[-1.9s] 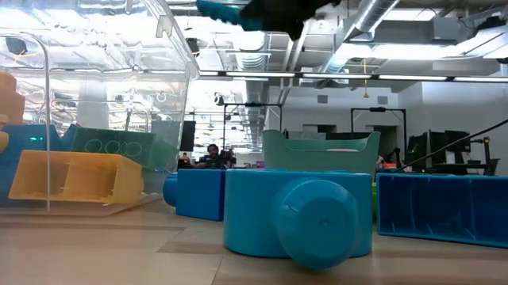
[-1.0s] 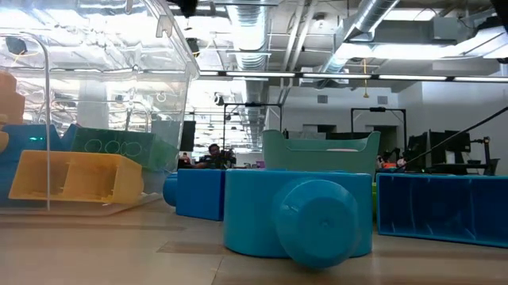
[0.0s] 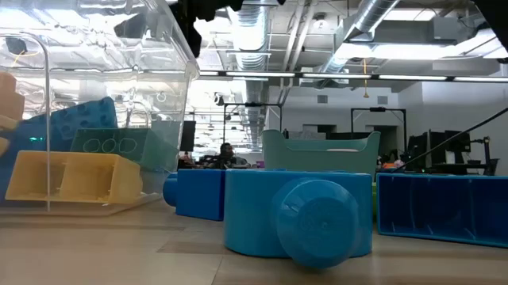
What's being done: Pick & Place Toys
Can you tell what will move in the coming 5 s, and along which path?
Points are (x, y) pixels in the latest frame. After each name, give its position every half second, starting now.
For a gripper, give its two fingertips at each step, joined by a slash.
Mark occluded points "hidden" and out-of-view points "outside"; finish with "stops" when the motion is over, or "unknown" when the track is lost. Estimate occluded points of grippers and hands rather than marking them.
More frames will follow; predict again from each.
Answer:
robot's right gripper: outside/(116, 28) outside/(134, 30) outside/(192, 24) (274, 40)/(275, 66) (345, 37)/(347, 65) (397, 79)/(355, 72) (387, 135)/(338, 116) (376, 136)/(327, 116) (372, 139)/(326, 120) (378, 137)/(331, 120) (382, 141)/(337, 128)

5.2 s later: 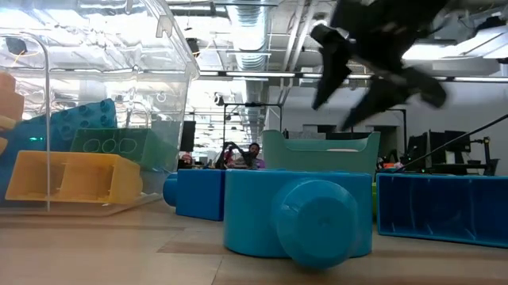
robot's right gripper: (342, 132)/(316, 112) (323, 116)/(296, 86) (326, 124)/(295, 99) (408, 158)/(335, 131) (390, 193)/(319, 165) (389, 192)/(318, 168) (381, 210)/(310, 193) (362, 203)/(297, 187) (339, 199)/(275, 174) (327, 192)/(264, 165) (346, 203)/(280, 182)

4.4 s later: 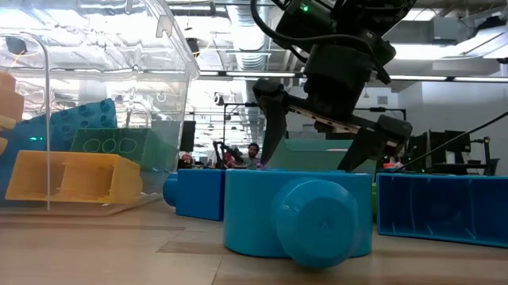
red card deck in clear case: hidden hidden hidden (279, 165) hidden hidden hidden (321, 156) (320, 85) (296, 1) hidden
robot's right gripper: (327, 192)/(264, 165) (346, 203)/(281, 182) (334, 184)/(270, 169) (328, 191)/(263, 186) (328, 199)/(263, 194) (332, 199)/(270, 197) (334, 191)/(278, 195) (355, 157)/(304, 182) (350, 66)/(304, 113) outside outside

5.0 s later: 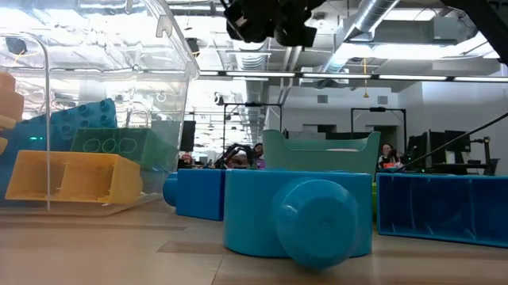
red card deck in clear case: hidden hidden hidden hidden hidden hidden (145, 36) (138, 57) (122, 96) hidden hidden
robot's left gripper: outside outside outside outside outside outside (144, 18)/(146, 14) (154, 50)/(159, 49) (121, 74)/(127, 74) (113, 109)/(118, 107) (114, 120)/(119, 119)
robot's right gripper: outside outside outside outside outside outside/(263, 25) outside/(346, 44) outside/(389, 57) outside/(394, 47) outside/(393, 45) outside/(380, 53)

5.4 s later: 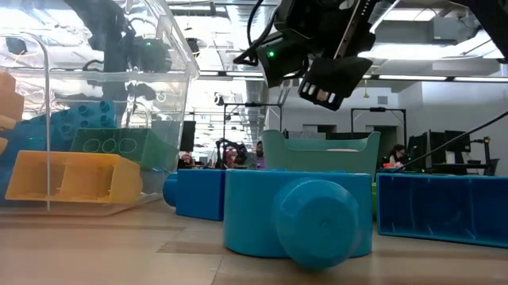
robot's left gripper: (114, 128)/(119, 126) (114, 129)/(119, 127) (116, 134)/(121, 133) (117, 138)/(127, 135) (128, 130)/(144, 123) (152, 77)/(165, 69) (170, 31)/(177, 19) outside outside outside outside
robot's right gripper: outside/(372, 58) outside/(362, 63) outside/(361, 62) outside/(361, 62) outside/(360, 62) outside/(329, 6) outside outside outside outside outside

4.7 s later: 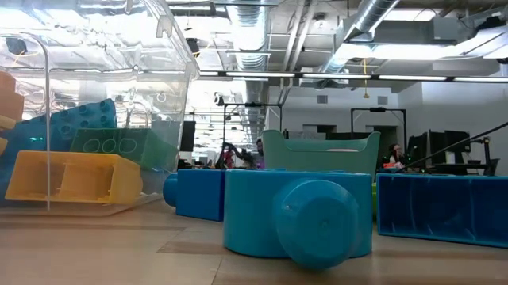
robot's right gripper: outside outside outside/(397, 4) (486, 54)/(425, 74) (493, 88)/(411, 94) (505, 96)/(402, 101) (424, 166)/(345, 152) (418, 171)/(338, 156) (430, 191)/(346, 172) (422, 208)/(339, 185) (416, 209)/(346, 190)

